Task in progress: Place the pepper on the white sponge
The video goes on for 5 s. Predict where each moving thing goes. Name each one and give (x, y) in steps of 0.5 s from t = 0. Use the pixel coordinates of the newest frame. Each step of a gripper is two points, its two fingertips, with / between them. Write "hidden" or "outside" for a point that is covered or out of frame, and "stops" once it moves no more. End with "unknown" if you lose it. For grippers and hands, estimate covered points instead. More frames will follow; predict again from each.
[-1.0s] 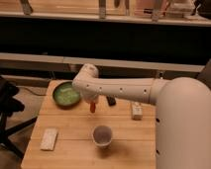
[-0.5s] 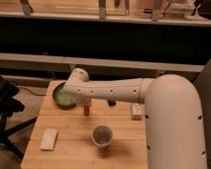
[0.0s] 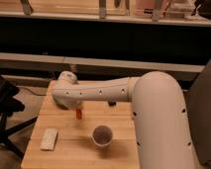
red pepper: (79, 112) (76, 115) (72, 119) (69, 121) (66, 125) (64, 127) (62, 129) (61, 131) (60, 132) (59, 133) (58, 133)
robot's right gripper: (79, 110)/(78, 110) (73, 113)/(72, 114) (71, 117)/(70, 117) (68, 120)/(66, 121) (64, 123)/(62, 124) (63, 125)/(62, 126) (61, 127)/(59, 128) (59, 129)/(58, 130) (58, 130)/(57, 131) (57, 131)/(56, 132) (56, 132)/(55, 133)

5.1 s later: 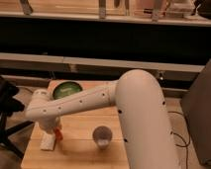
red pepper: (58, 133) (57, 135) (56, 135) (56, 136) stops
robot's right gripper: (56, 132)/(55, 133) (55, 133)/(54, 134) (54, 134)/(53, 135) (54, 135)/(53, 136) (53, 135)/(52, 136) (54, 135)/(51, 137) (56, 133)/(48, 139) (59, 131)/(46, 140) (56, 133)/(49, 139) (56, 133)/(48, 139) (58, 132)/(46, 140)

